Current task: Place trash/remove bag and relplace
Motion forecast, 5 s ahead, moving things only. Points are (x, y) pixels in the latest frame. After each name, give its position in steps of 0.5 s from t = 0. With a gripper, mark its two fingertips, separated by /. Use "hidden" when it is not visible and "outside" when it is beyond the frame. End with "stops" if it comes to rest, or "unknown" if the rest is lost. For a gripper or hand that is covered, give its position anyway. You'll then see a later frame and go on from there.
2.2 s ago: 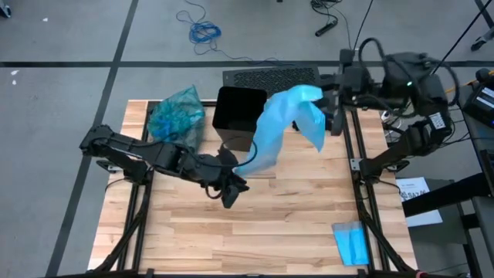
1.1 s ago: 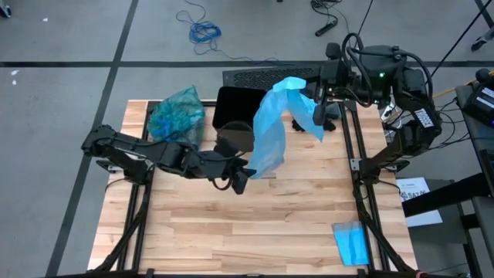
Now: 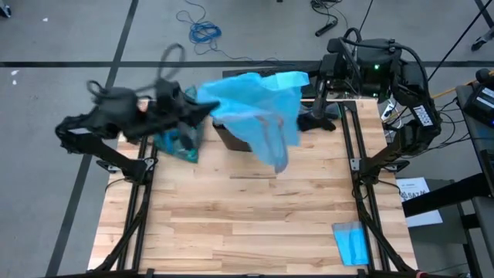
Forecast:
empty blue trash bag: (259, 110) (219, 97) (180, 84) (170, 87) (161, 89) (161, 92) (165, 98) (170, 104) (181, 114) (215, 134) (225, 144)
black trash bin: (239, 119) (239, 119) (239, 119) (239, 119) (240, 124) (242, 151) (241, 156) stops
robot's left gripper: (219, 102)/(219, 103) (178, 75)/(178, 75) (150, 62)/(150, 62) (140, 63)/(140, 63) (128, 66)/(128, 66) (127, 71)/(127, 71) (127, 77)/(127, 77) (128, 80)/(128, 80) (151, 97)/(151, 97) (195, 113)/(195, 113) (193, 120)/(193, 120)
robot's right gripper: (292, 77)/(292, 77) (289, 88)/(290, 79) (264, 122)/(264, 109) (242, 134)/(243, 125) (240, 134)/(240, 133) (244, 169)/(244, 169) (235, 177)/(236, 172) (238, 162)/(240, 152) (255, 138)/(258, 129) (258, 146)/(262, 136) (268, 133)/(273, 125)

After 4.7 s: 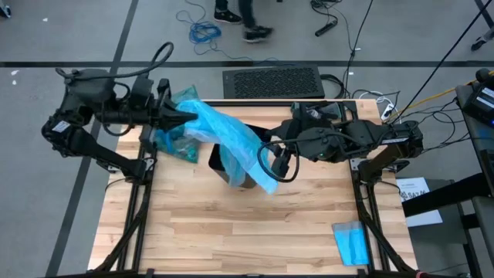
empty blue trash bag: (228, 142) (227, 142) (231, 137) (231, 134) (230, 134) (229, 134) (228, 134) (224, 131) (220, 129) (221, 130) (224, 129)
robot's left gripper: (196, 114)/(196, 114) (196, 114)/(196, 114) (211, 105)/(211, 105) (208, 113)/(208, 113) (198, 121)/(198, 121) (199, 123)/(199, 123) (204, 116)/(203, 120) (200, 109)/(198, 125) (183, 102)/(180, 118) (195, 109)/(196, 124) (194, 95)/(196, 111)
robot's right gripper: (262, 142)/(267, 133) (261, 145)/(265, 136) (254, 172)/(254, 171) (253, 148)/(253, 148) (253, 128)/(253, 128) (239, 131)/(239, 131) (230, 134)/(230, 134) stops

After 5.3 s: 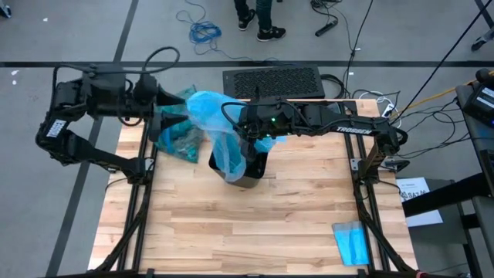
empty blue trash bag: (226, 129) (227, 128) (229, 127) (233, 126) (234, 124) (236, 125) (237, 127) (239, 128) stops
robot's left gripper: (184, 101)/(187, 116) (171, 106)/(176, 118) (207, 133)/(210, 143) (219, 126)/(227, 136) (227, 129)/(235, 139) (231, 130)/(240, 139) (234, 137)/(240, 146) stops
robot's right gripper: (229, 131)/(229, 131) (229, 130)/(229, 130) (229, 126)/(229, 126) (231, 119)/(231, 119) (231, 123)/(231, 123) (233, 124)/(233, 124) (235, 124)/(235, 124) (245, 121)/(245, 121) (263, 116)/(263, 116) (256, 152)/(256, 152) (244, 144)/(244, 144)

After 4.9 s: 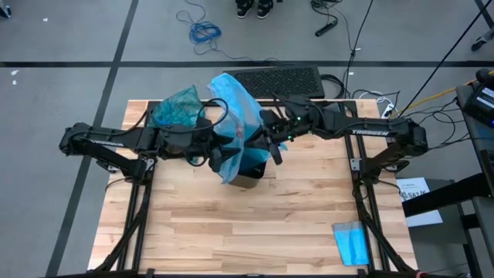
empty blue trash bag: (242, 127) (242, 128) (243, 127) (244, 127) (241, 129) (237, 135) (232, 142) (234, 143) (236, 142) (234, 144) (232, 147)
robot's left gripper: (235, 140)/(240, 150) (240, 144)/(246, 153) (241, 146)/(242, 147) (238, 135)/(238, 135) (224, 152)/(224, 152) (222, 161)/(222, 161) (215, 167)/(215, 167) (220, 164)/(220, 164) (220, 164)/(220, 164) (221, 164)/(221, 164) (224, 160)/(224, 160)
robot's right gripper: (244, 145)/(244, 145) (243, 146)/(243, 146) (243, 143)/(243, 143) (268, 138)/(268, 138) (276, 125)/(276, 125) (270, 124)/(270, 124) (251, 149)/(251, 149) (262, 132)/(262, 132) (283, 150)/(283, 150) (259, 152)/(259, 152) (238, 156)/(238, 156)

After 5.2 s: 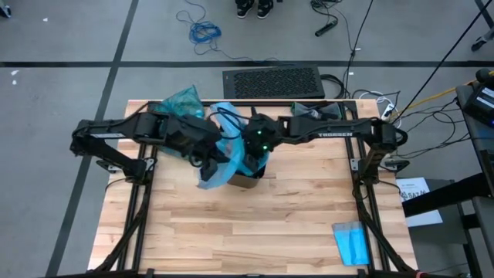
empty blue trash bag: (232, 148) (235, 148) (238, 146) (240, 144) stops
robot's left gripper: (228, 160)/(228, 160) (237, 161)/(237, 161) (245, 153)/(245, 153) (246, 149)/(246, 150) (248, 144)/(251, 150) (248, 141)/(251, 149) (240, 134)/(243, 141) (236, 124)/(239, 131) (244, 136)/(246, 143) (247, 135)/(250, 142) (224, 127)/(224, 127)
robot's right gripper: (238, 159)/(238, 159) (258, 142)/(258, 142) (254, 141)/(254, 141) (260, 143)/(261, 139) (252, 135)/(256, 129) (250, 135)/(251, 133) (255, 136)/(255, 136) (258, 135)/(258, 135) stops

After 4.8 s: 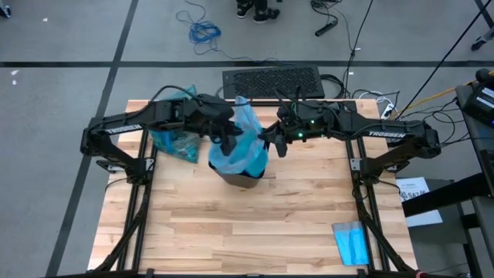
robot's left gripper: (242, 131)/(242, 132) (206, 125)/(206, 125) (204, 132)/(204, 132) (204, 139)/(204, 139) (212, 148)/(212, 148) (204, 144)/(204, 144) (202, 142)/(202, 142) (203, 139)/(203, 139) (201, 140)/(201, 140) (193, 131)/(193, 131) (213, 129)/(215, 133)
robot's right gripper: (258, 136)/(258, 136) (271, 137)/(271, 137) (280, 141)/(280, 141) (279, 148)/(279, 148) (278, 151)/(278, 151) (284, 143)/(286, 139) (275, 131)/(276, 127) (254, 131)/(254, 131) (243, 140)/(243, 140) (244, 153)/(244, 153) (246, 153)/(246, 153)

